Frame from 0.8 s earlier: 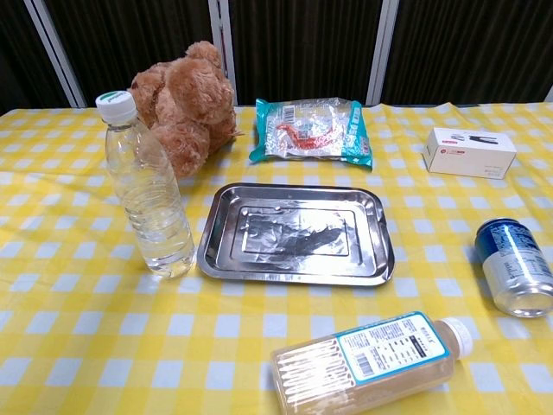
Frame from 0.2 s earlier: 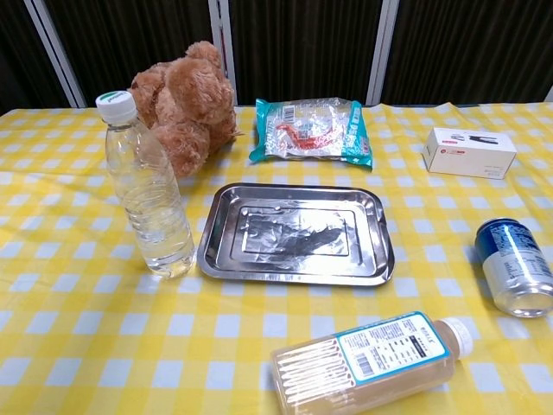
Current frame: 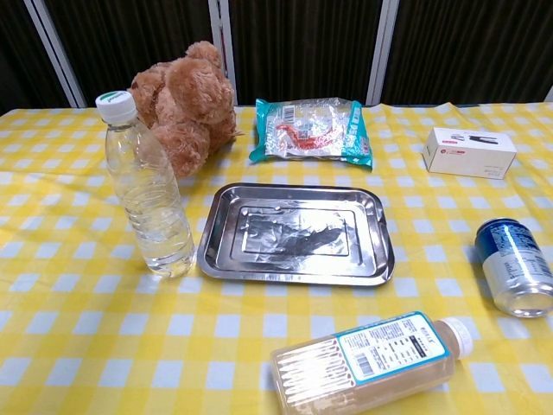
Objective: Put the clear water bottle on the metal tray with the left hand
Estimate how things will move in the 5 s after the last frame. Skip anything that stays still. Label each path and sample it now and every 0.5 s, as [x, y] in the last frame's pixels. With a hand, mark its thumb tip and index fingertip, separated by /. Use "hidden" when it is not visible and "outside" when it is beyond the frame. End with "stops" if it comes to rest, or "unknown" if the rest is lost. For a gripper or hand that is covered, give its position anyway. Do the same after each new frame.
clear water bottle with white cap: [148, 190] [148, 190] [148, 190] [149, 190] [139, 155] [155, 32] [111, 60] [122, 107] [264, 119] [145, 100] [45, 103]
left robot hand: outside [0, 206]/[10, 137] [139, 233]/[145, 161] [175, 233]/[179, 191] [171, 201]/[171, 164] [171, 35]/[178, 27] [146, 93]/[149, 64] [160, 153]/[161, 118] [296, 169]/[296, 134] [182, 146]/[185, 111] [83, 143]/[89, 110]

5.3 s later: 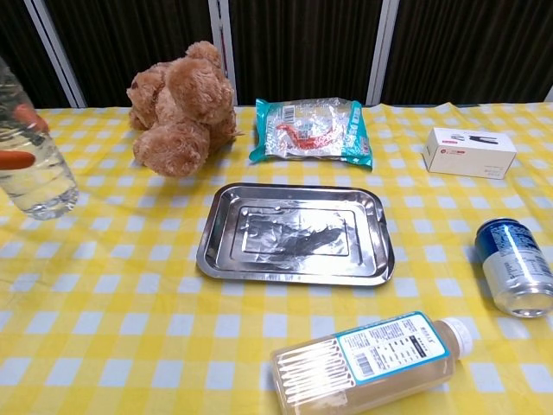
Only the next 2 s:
clear water bottle with white cap: [3, 124] [194, 121] [275, 155] [289, 172] [293, 171]
left robot hand: [35, 159]/[45, 129] [222, 174]/[224, 137] [298, 199]/[291, 166] [308, 215]/[298, 164] [309, 226]/[296, 144]

